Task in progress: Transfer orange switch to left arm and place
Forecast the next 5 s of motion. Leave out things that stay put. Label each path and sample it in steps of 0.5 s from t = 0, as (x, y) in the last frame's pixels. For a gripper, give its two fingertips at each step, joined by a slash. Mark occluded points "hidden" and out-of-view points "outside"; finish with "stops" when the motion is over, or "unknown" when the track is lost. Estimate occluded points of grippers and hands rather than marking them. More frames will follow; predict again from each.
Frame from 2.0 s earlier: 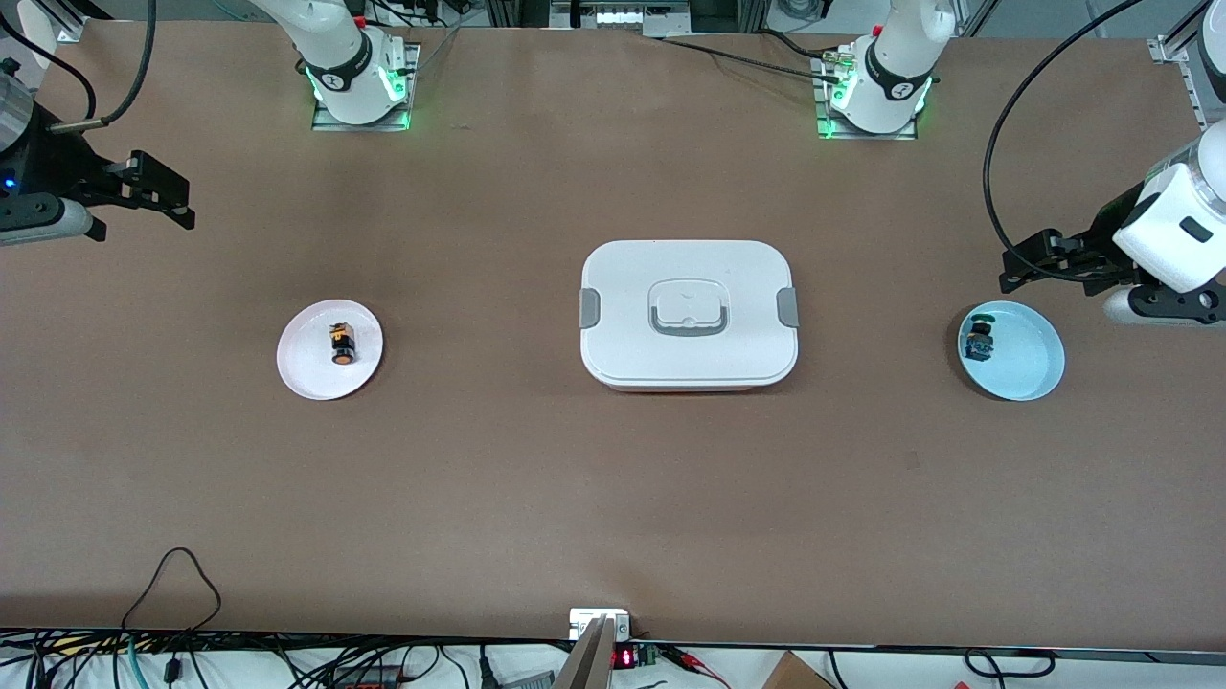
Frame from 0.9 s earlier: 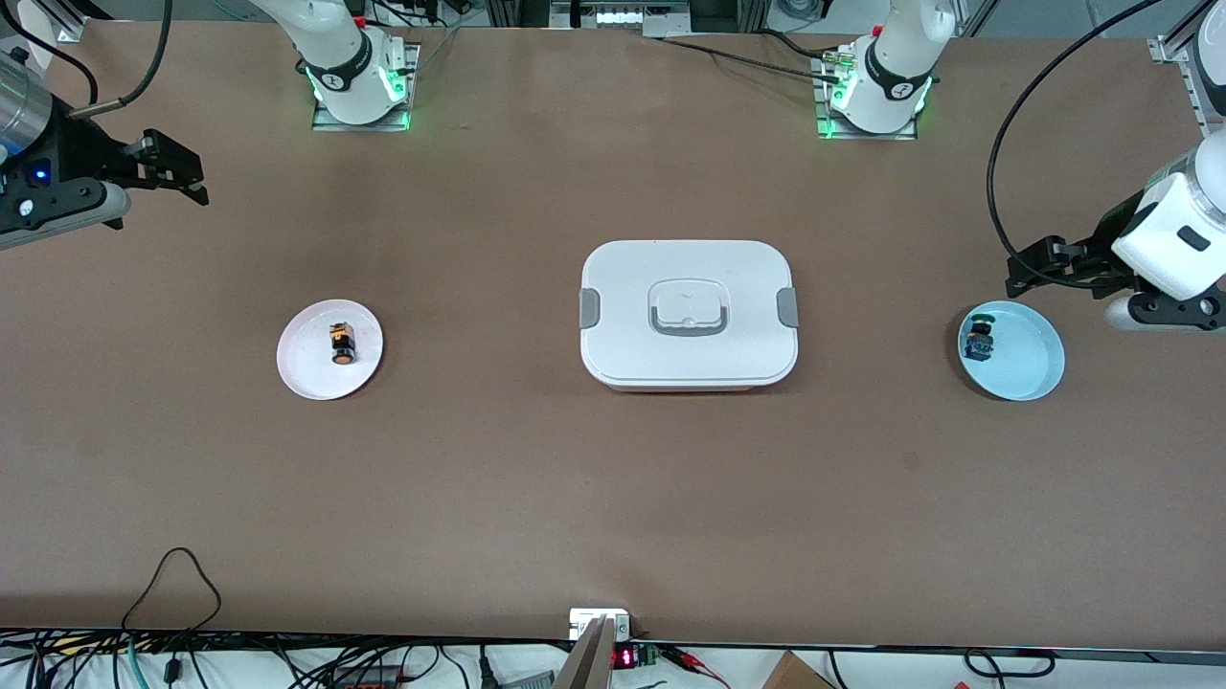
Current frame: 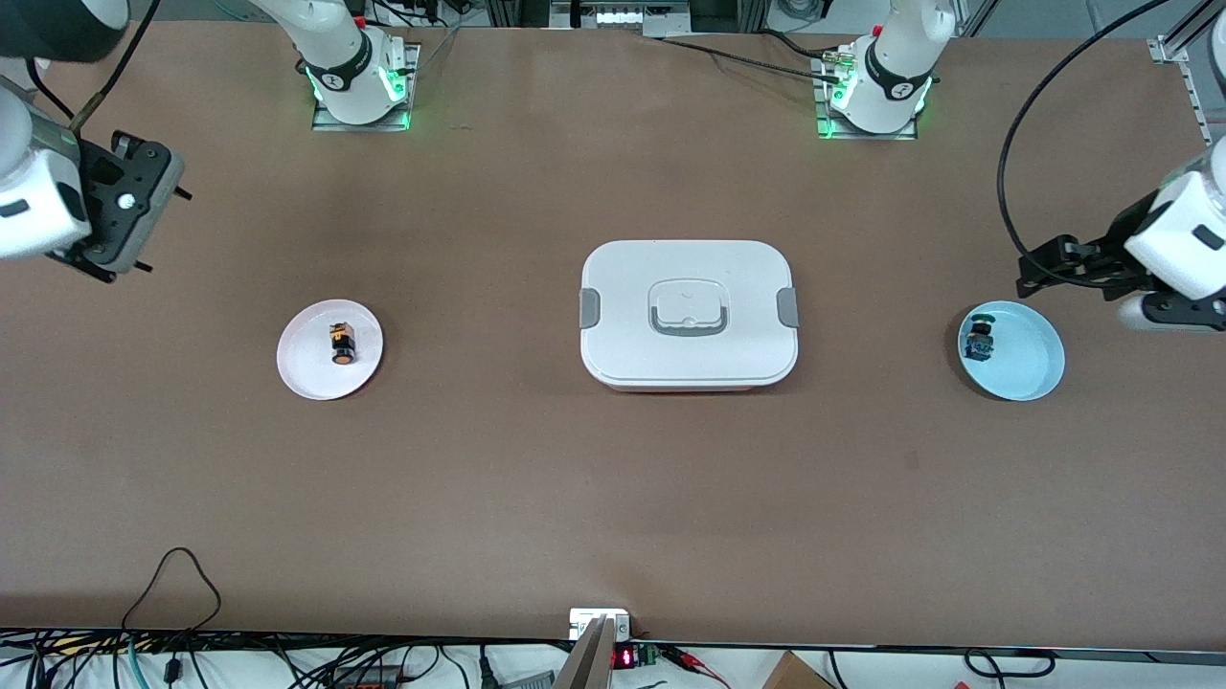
robot's left gripper: (1023, 290)/(1102, 293) (1053, 292)/(1130, 293) (1043, 290)/(1119, 292) (1044, 289)/(1120, 291) (1044, 287)/(1119, 289) (1036, 290)/(1112, 292) (1028, 293)/(1105, 298) (1027, 292)/(1105, 297) (1045, 288)/(1124, 292) (1034, 286)/(1113, 291) (1044, 279)/(1119, 283)
robot's right gripper: (146, 265)/(182, 200) (190, 309)/(200, 242) (255, 333)/(259, 273) (306, 358)/(300, 303) (318, 371)/(308, 319) (327, 375)/(318, 326) (337, 376)/(328, 329) (333, 370)/(325, 324) (336, 370)/(328, 324) stops

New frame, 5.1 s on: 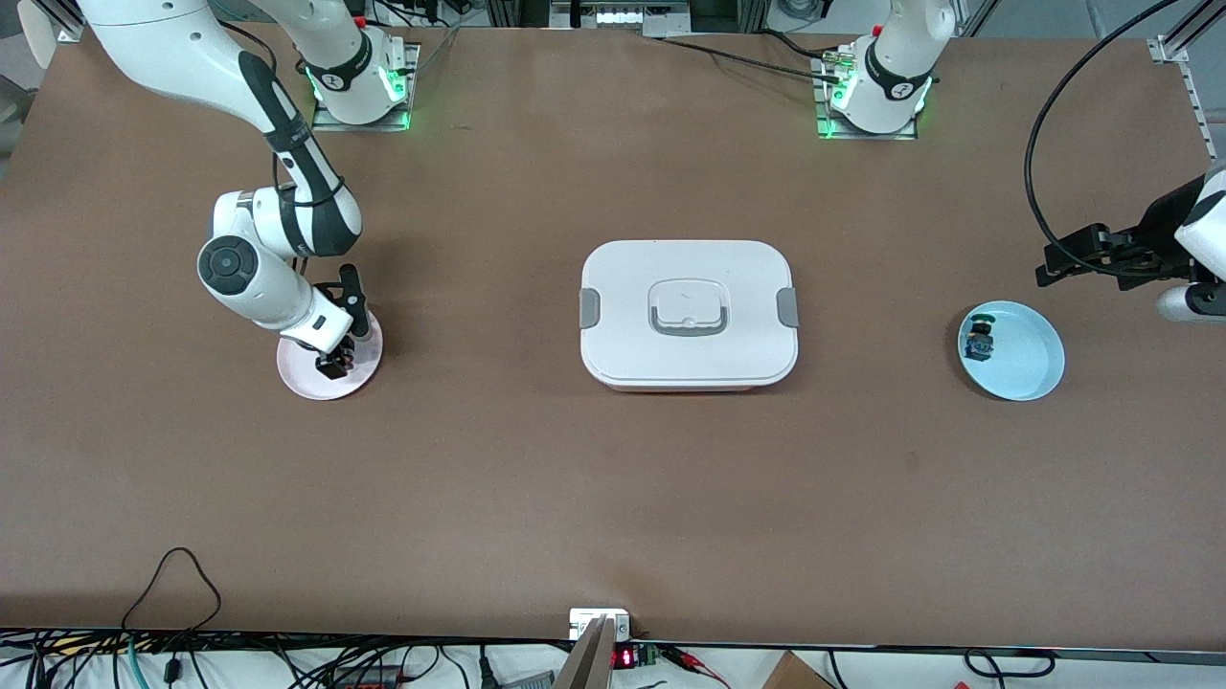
orange and black switch: (343, 343) (341, 343) (340, 343) hidden hidden hidden hidden (261, 214) (332, 241) (408, 251) (512, 248)
robot's left gripper: (1041, 279)/(1116, 283) (1044, 280)/(1120, 284) (1031, 280)/(1112, 283) (1028, 281)/(1108, 281) (1039, 276)/(1119, 275) (1038, 279)/(1118, 278) (1029, 268)/(1109, 270) (1009, 254)/(1088, 258) (971, 239)/(1043, 248) (930, 204)/(991, 220) (902, 182)/(950, 203)
robot's right gripper: (344, 368)/(336, 323) (346, 365)/(339, 326) (343, 365)/(337, 330) (324, 370)/(319, 332) (295, 358)/(294, 316) (241, 301)/(243, 253) (191, 248)/(196, 195) (273, 245)/(274, 191) (343, 267)/(335, 217) (414, 275)/(405, 224) (523, 277)/(519, 222)

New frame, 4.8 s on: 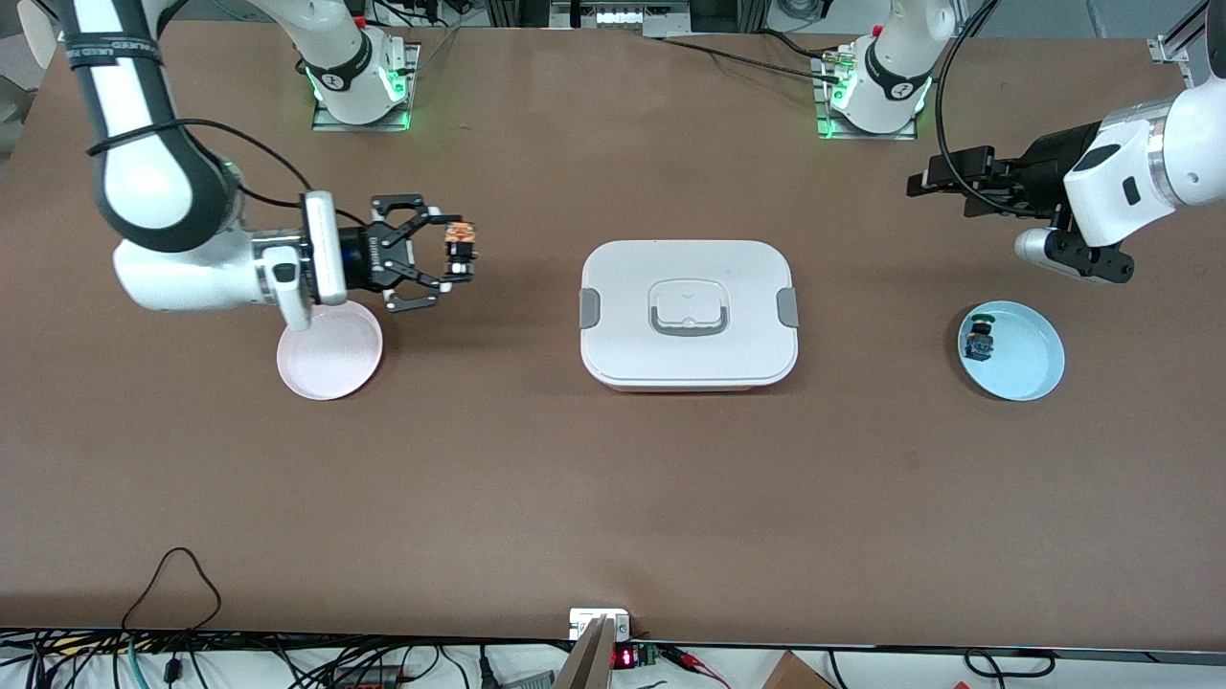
orange and black switch: (460, 249) (581, 246) (663, 226) (689, 226) (691, 223) (685, 231) (677, 243) stops
robot's left gripper: (910, 187)/(963, 207) (882, 169)/(919, 193) (846, 186)/(866, 206) (823, 212)/(822, 223) (800, 236)/(792, 234) (753, 236)/(740, 227) (727, 247)/(709, 236) (707, 241)/(690, 240) (705, 244)/(688, 248) (687, 236)/(671, 242) (667, 231)/(661, 234)
robot's right gripper: (471, 274)/(464, 222) (589, 276)/(592, 220) (664, 255)/(678, 197) (686, 257)/(703, 201) (691, 255)/(707, 199) (687, 261)/(699, 204) (671, 284)/(676, 227) (681, 279)/(686, 222) stops

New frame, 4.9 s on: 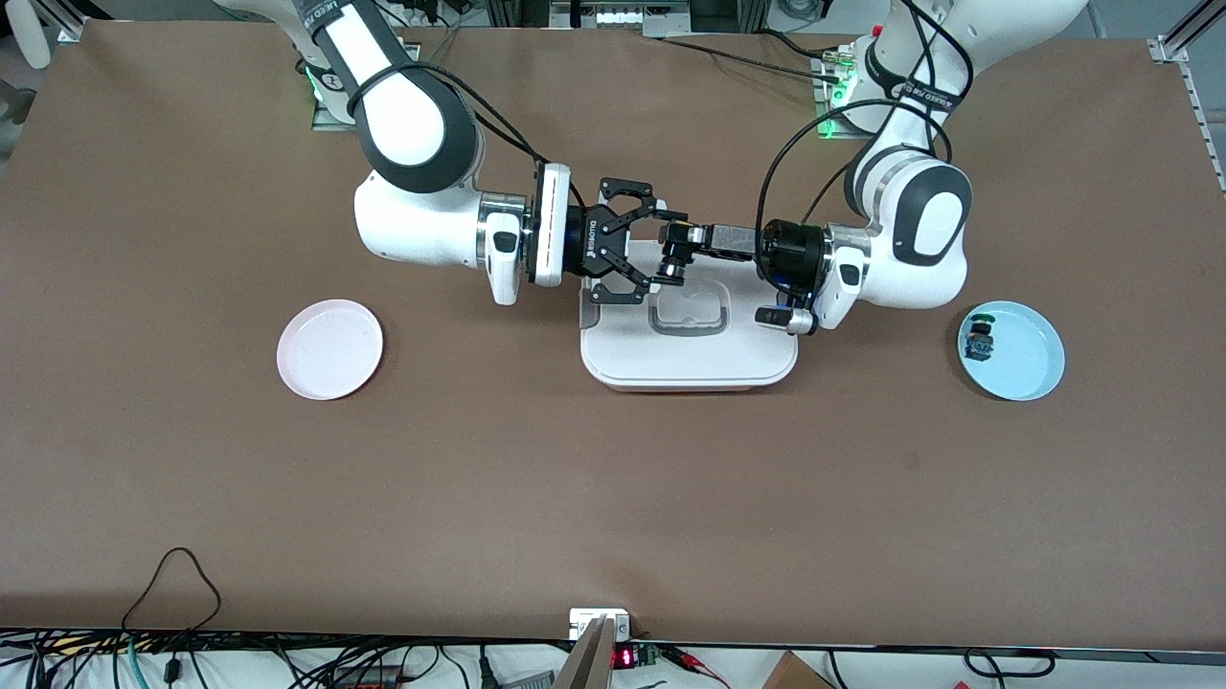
orange and black switch: (676, 251) (676, 251) (676, 251) (679, 252) (738, 254) (824, 248) (921, 241) (1001, 243) (1037, 268) (1066, 293) (1065, 319)
robot's left gripper: (668, 232)/(661, 235) (666, 230)/(661, 233) (666, 230)/(661, 232) (669, 232)/(663, 234) (725, 236)/(720, 239) (816, 227)/(815, 233) (910, 219)/(916, 231) (1000, 221)/(1008, 239) (1053, 243)/(1061, 263) (1072, 282)/(1077, 302) (1071, 310)/(1073, 330)
robot's right gripper: (683, 279)/(688, 221) (683, 279)/(688, 221) (675, 286)/(682, 219) (616, 295)/(625, 209) (463, 291)/(454, 204) (347, 273)/(333, 192) (273, 260)/(269, 183) (194, 228)/(212, 156) (106, 207)/(155, 157) (98, 167)/(169, 137) (94, 174)/(166, 149)

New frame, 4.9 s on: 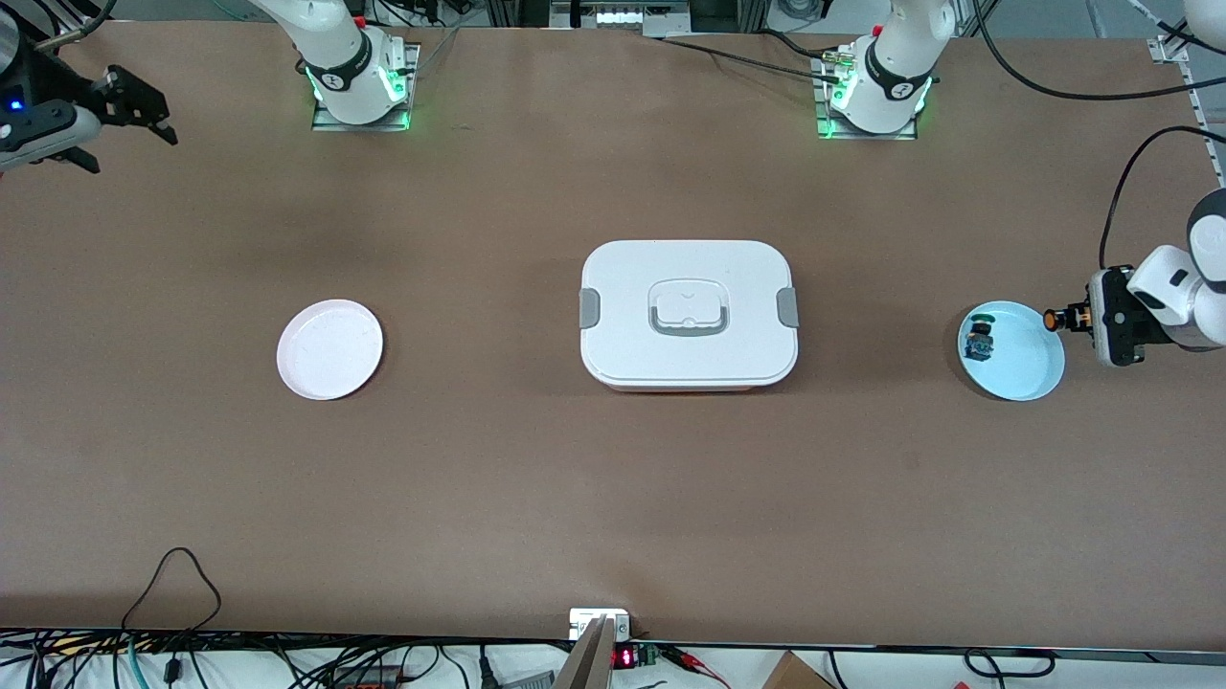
orange and black switch: (1067, 318) (1051, 329) (1042, 335) (1032, 340) stops
robot's left gripper: (1073, 308)/(1075, 328) (1055, 320)/(1056, 338) (1046, 330)/(1045, 348) (1035, 335)/(1034, 352) (1038, 333)/(1036, 350) (1032, 331)/(1031, 351) (1052, 320)/(1048, 369) (1083, 312)/(1080, 367) (1123, 302)/(1136, 364) (1116, 294)/(1144, 360) (1076, 287)/(1131, 351)
robot's right gripper: (99, 168)/(170, 143) (94, 223)/(167, 204) (103, 233)/(177, 213) stops

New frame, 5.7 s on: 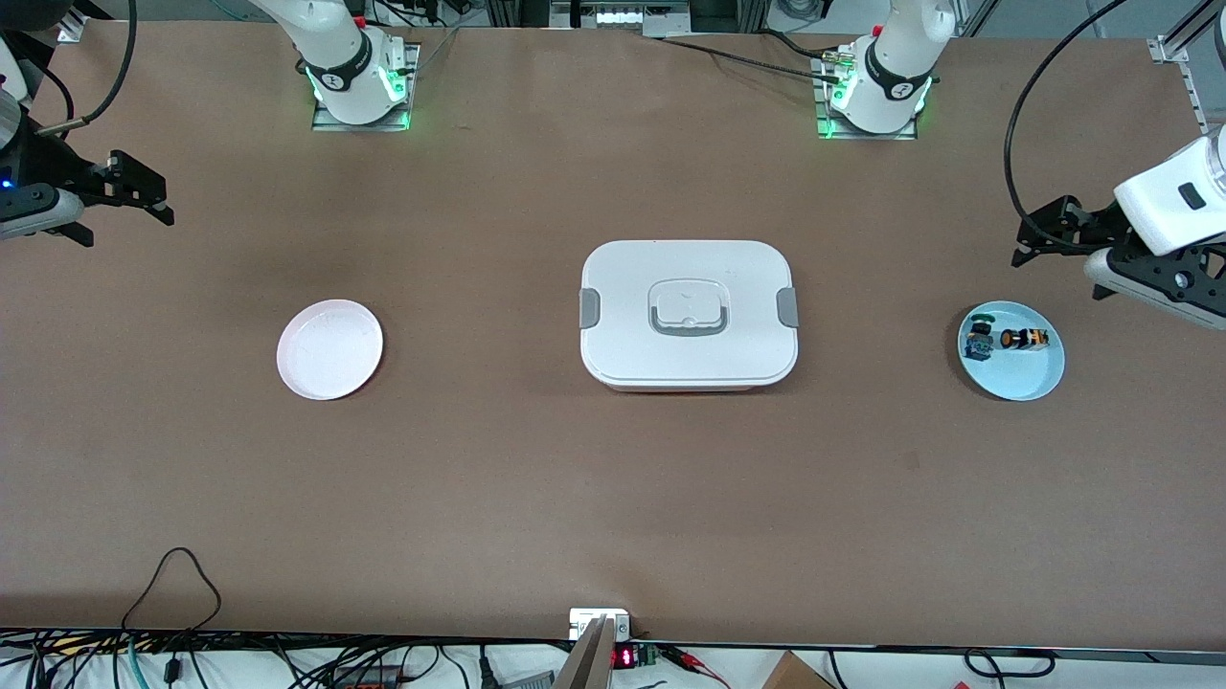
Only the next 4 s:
robot's left gripper: (1019, 262)/(1093, 293) (1040, 253)/(1112, 267) (1010, 246)/(1082, 258) (1052, 266)/(1131, 274) (1041, 261)/(1117, 264) (1029, 238)/(1103, 242) (1032, 236)/(1107, 240) stops

